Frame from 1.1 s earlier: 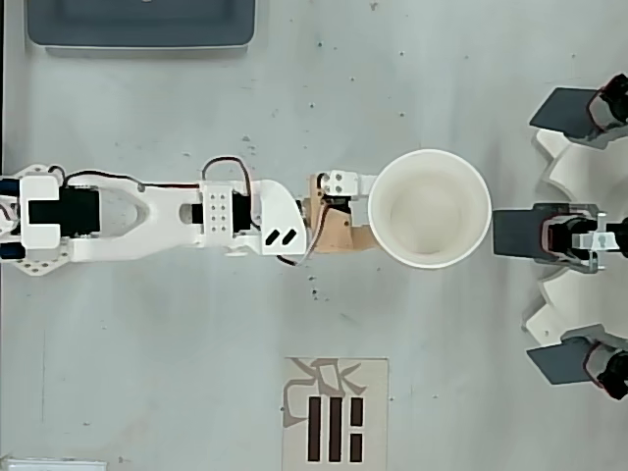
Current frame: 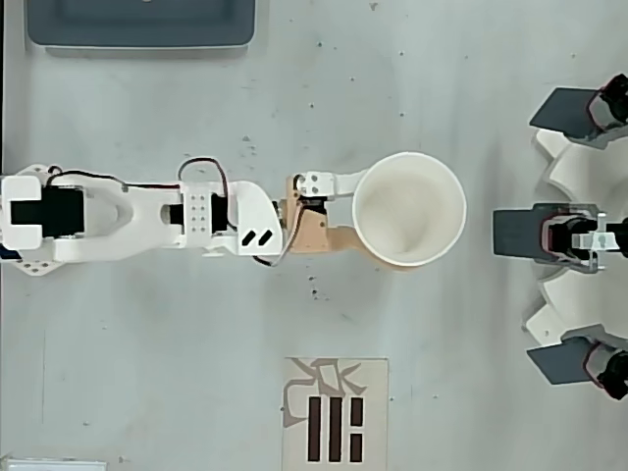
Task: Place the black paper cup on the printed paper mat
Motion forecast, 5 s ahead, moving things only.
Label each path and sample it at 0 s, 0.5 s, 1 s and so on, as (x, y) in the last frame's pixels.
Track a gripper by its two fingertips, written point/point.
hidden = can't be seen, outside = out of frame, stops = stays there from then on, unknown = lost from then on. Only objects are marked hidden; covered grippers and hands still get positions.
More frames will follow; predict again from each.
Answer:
black paper cup with white interior: (407, 209) (360, 210) (309, 227) (276, 269) (269, 319) (270, 371) (279, 416) (301, 441) (322, 449) (332, 452) (335, 450)
gripper: (405, 218)/(405, 213) (363, 219)/(363, 214) (312, 232)/(312, 228) (288, 270)/(288, 265) (273, 323)/(274, 320) (273, 369)/(274, 366) (288, 410)/(290, 407) (309, 436)/(311, 434) (330, 445)/(332, 443) (339, 449)/(340, 447) (342, 448)/(345, 444)

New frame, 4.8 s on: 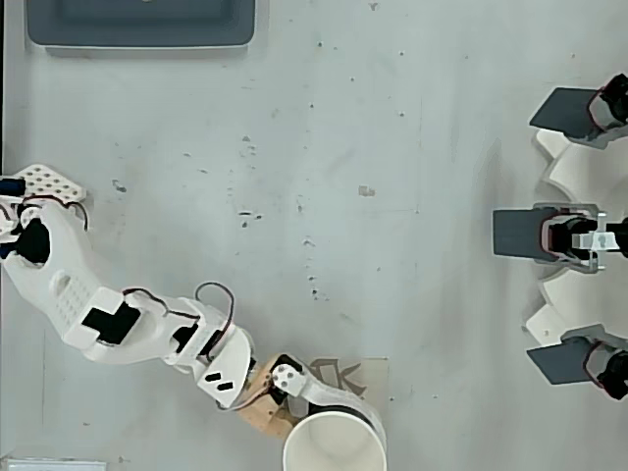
gripper: (342, 450)/(344, 447) (342, 446)/(356, 425) (312, 466)/(355, 417) (281, 459)/(328, 408) (257, 453)/(284, 423) (238, 417)/(256, 394) (264, 352)/(270, 339) (286, 270)/(287, 257) (321, 223)/(321, 210) (372, 222)/(372, 213) (413, 222)/(413, 218)

